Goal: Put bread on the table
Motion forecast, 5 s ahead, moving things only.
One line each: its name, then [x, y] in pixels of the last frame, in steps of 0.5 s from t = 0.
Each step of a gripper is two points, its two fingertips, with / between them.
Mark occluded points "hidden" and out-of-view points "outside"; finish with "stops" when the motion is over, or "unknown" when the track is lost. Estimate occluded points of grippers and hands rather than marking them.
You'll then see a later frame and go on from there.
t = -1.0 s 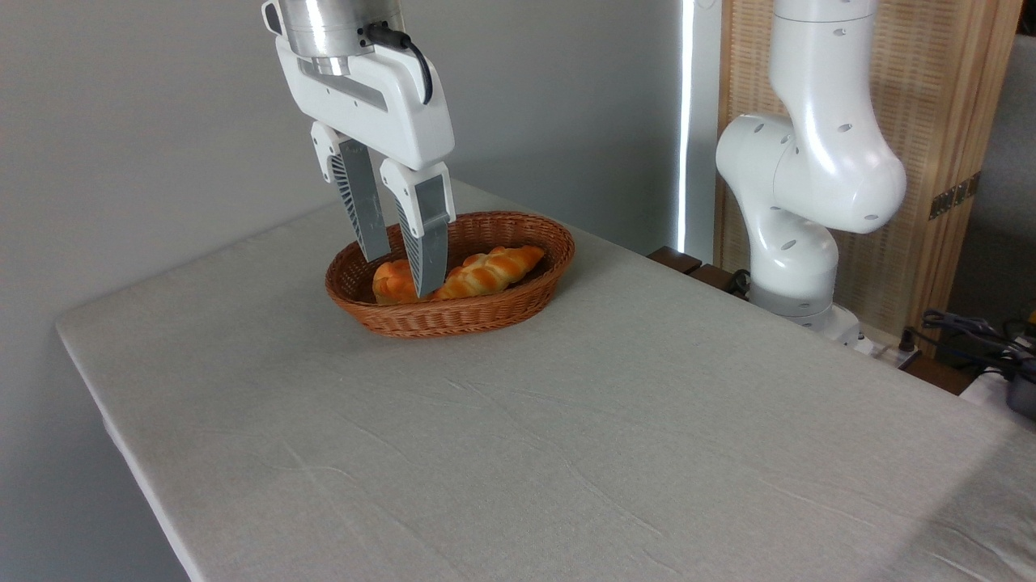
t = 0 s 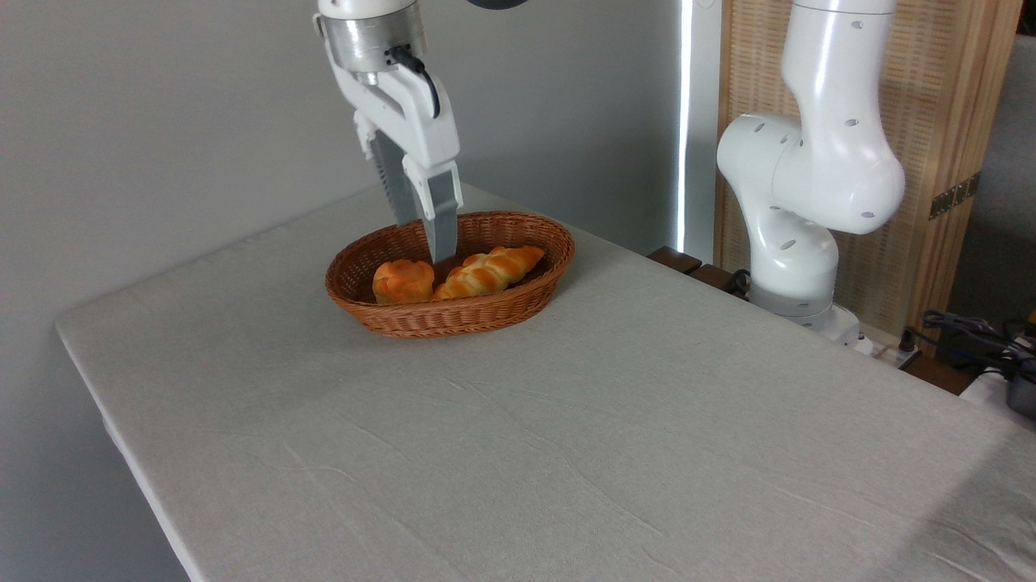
round orange bread roll: [403, 285] [403, 285] [403, 285] [402, 284] [402, 283] [399, 281] [397, 277] [375, 257] [360, 305] [348, 370] [342, 394]
white gripper with gray fingers: [408, 225]/[445, 262] [400, 225]/[416, 259] [395, 247]/[405, 280] [394, 254]/[403, 285] [394, 261]/[401, 290] [393, 266]/[399, 289] [393, 267]/[397, 283] [367, 245]/[380, 259] [351, 286]/[367, 305] [338, 345]/[356, 369] [339, 338]/[369, 374]

